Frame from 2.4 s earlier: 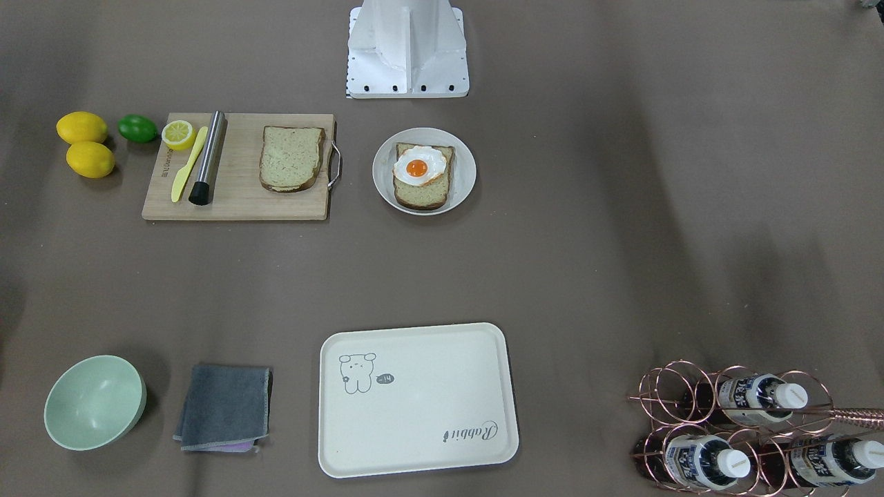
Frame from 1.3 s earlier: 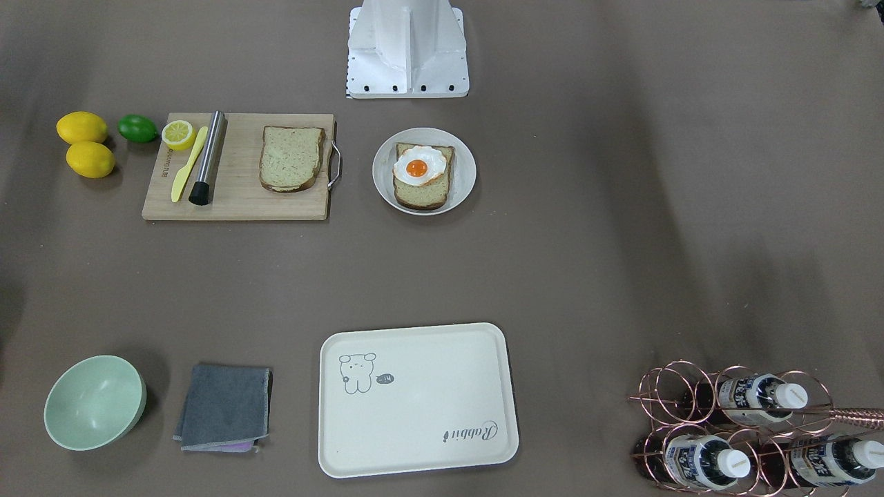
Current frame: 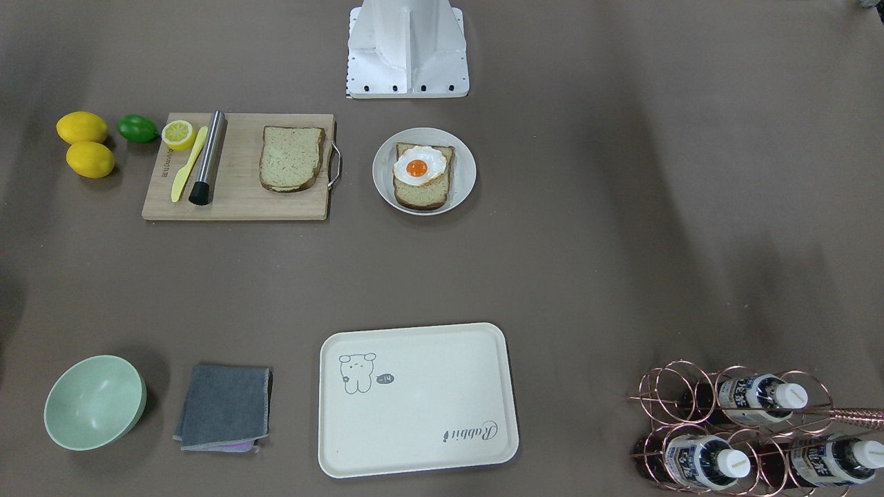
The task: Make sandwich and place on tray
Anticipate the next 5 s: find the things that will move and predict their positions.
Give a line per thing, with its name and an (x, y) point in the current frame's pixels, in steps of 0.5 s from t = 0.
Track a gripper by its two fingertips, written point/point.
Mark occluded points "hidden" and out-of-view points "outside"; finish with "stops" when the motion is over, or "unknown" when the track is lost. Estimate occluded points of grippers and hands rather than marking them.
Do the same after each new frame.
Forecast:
robot's left gripper: outside outside outside outside/(879, 130) outside/(874, 129) outside outside (877, 194)/(826, 175) (725, 203)/(682, 189) (606, 200)/(566, 188) (525, 186)/(486, 176)
robot's right gripper: outside outside outside outside outside outside outside outside (47, 188)/outside (154, 186)/(109, 195) (222, 169)/(181, 175)

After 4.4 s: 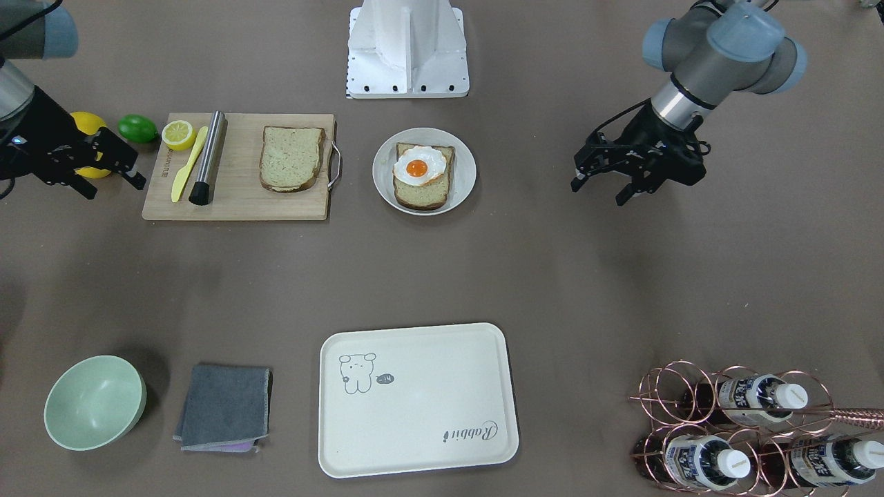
plain bread slice: (291, 157) (291, 157) (291, 157) (291, 157) (291, 157) (291, 157) (295, 152) (299, 144) (346, 149) (399, 156) (424, 160)
robot's left gripper: (616, 201)/(575, 189) (532, 188)/(492, 178) (512, 182)/(472, 171) (512, 182)/(472, 171) (514, 182)/(473, 171) (514, 182)/(474, 171) (514, 181)/(474, 171) (513, 177)/(472, 166) (533, 171)/(492, 160) (550, 163)/(510, 152) (551, 162)/(511, 151)
robot's right gripper: (145, 187)/(99, 196) (217, 170)/(175, 177) (250, 163)/(214, 167) (268, 158)/(242, 161) (272, 157)/(254, 159) (275, 156)/(261, 158) (269, 157)/(266, 157) (276, 145)/(273, 145) (356, 141)/(354, 141) (403, 150)/(400, 151) (400, 158)/(398, 158)

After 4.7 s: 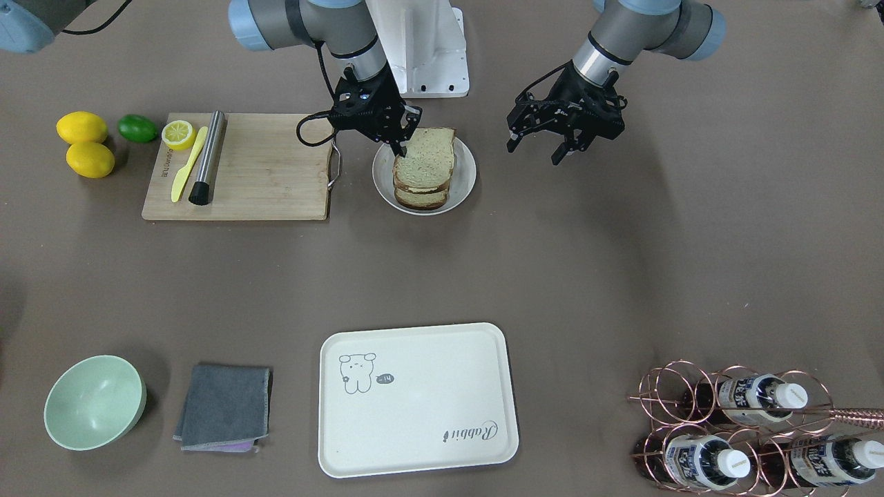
robot's left gripper: (551, 162)/(511, 151) (551, 162)/(511, 151) (550, 162)/(509, 151) (547, 162)/(507, 151) (543, 162)/(503, 151) (532, 163)/(492, 152) (523, 174)/(483, 164) (509, 174)/(473, 164) (492, 177)/(468, 171) (482, 173)/(461, 168) (479, 173)/(463, 169)
robot's right gripper: (404, 156)/(401, 156) (400, 158)/(398, 158) (409, 158)/(390, 159) (398, 163)/(351, 166) (264, 213)/(206, 218) (29, 222)/outside outside outside stops

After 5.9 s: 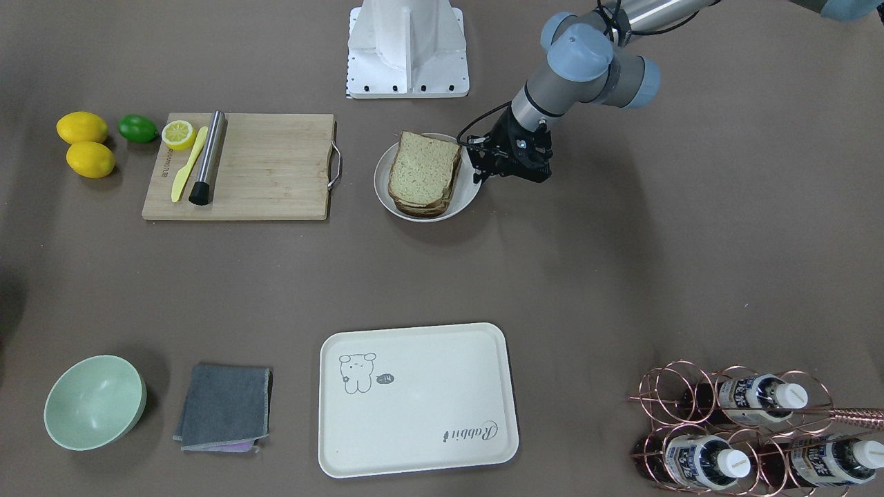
plain bread slice: (423, 171) (431, 238) (431, 310) (424, 383) (414, 394) (406, 403) stops
round white plate: (428, 177) (437, 243) (438, 312) (433, 383) (420, 394) (410, 402) stops
bread slice with fried egg: (425, 181) (433, 248) (434, 318) (428, 388) (416, 398) (407, 406) stops
robot's left gripper: (477, 180)/(476, 179) (494, 236)/(493, 235) (501, 310)/(500, 310) (496, 367)/(495, 367) (478, 383)/(477, 383) (500, 387)/(469, 387) (544, 340)/(494, 337) (631, 244)/(578, 237) (811, 203)/(750, 197) outside outside

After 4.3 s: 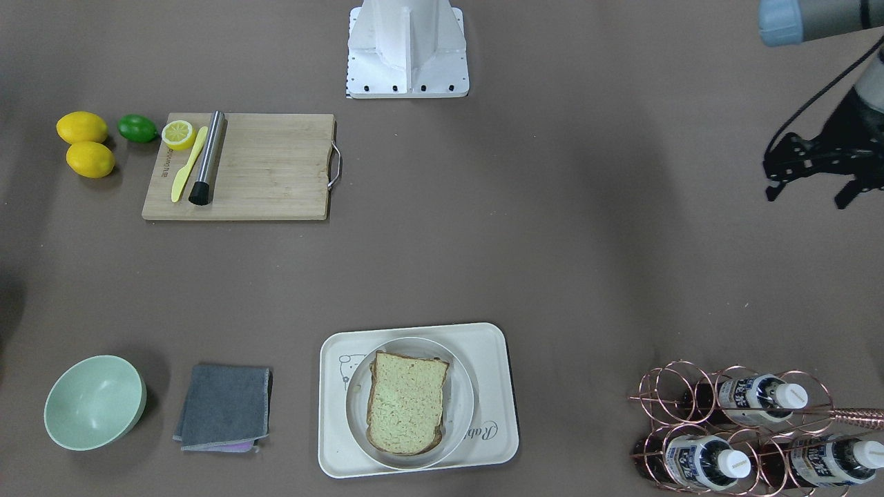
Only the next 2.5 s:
robot's left gripper: outside/(851, 181) outside outside outside stops

